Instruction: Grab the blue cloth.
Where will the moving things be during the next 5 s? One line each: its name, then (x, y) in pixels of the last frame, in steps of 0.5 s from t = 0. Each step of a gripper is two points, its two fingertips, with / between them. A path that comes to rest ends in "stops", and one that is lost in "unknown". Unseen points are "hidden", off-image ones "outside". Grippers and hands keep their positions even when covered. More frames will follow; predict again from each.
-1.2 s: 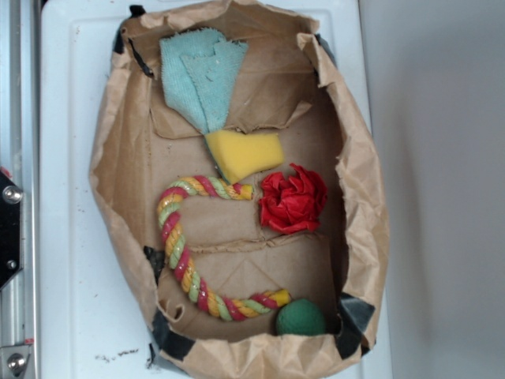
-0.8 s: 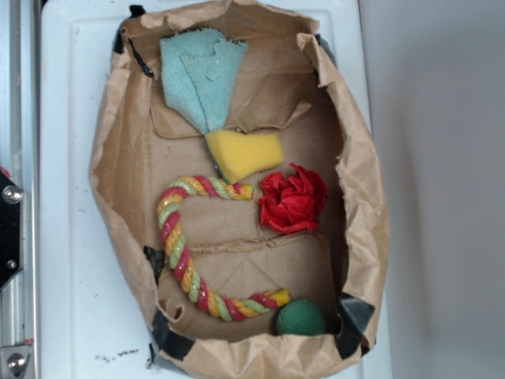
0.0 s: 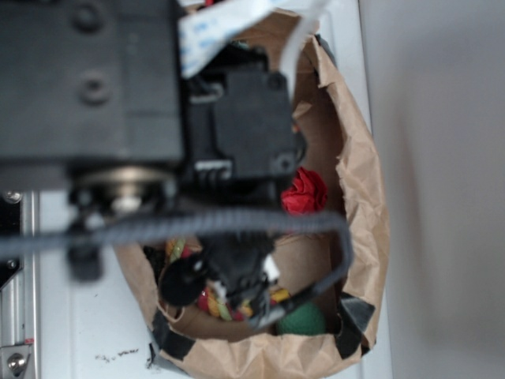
black robot gripper: (235, 265)/(207, 162) (247, 238)/(191, 154) (256, 212)/(191, 136) (264, 166)/(178, 128) (270, 143)/(172, 139) (274, 143)/(187, 138) (252, 129)/(169, 122) (247, 117)/(167, 112) (243, 105)/(168, 103) (240, 94)/(173, 93) (237, 83)/(178, 83)

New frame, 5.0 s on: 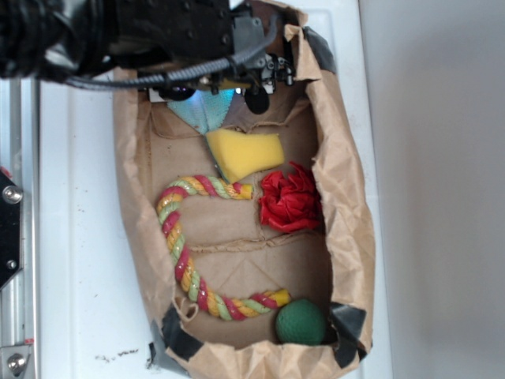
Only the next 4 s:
light blue cloth: (202, 77) (204, 84) (208, 85) (221, 107) (207, 148) (192, 189) (193, 236) (232, 231) (264, 202)
yellow sponge: (244, 155) (243, 154) (246, 162) (231, 166) (216, 191) (200, 216) (196, 223) hidden hidden
black robot gripper: (237, 83)/(178, 83) (221, 89)/(195, 86) (220, 93)/(202, 87) (218, 119)/(203, 105) (200, 159)/(189, 143) (183, 200)/(175, 180) (180, 246)/(175, 224) (219, 242)/(217, 220) (252, 215)/(252, 193)

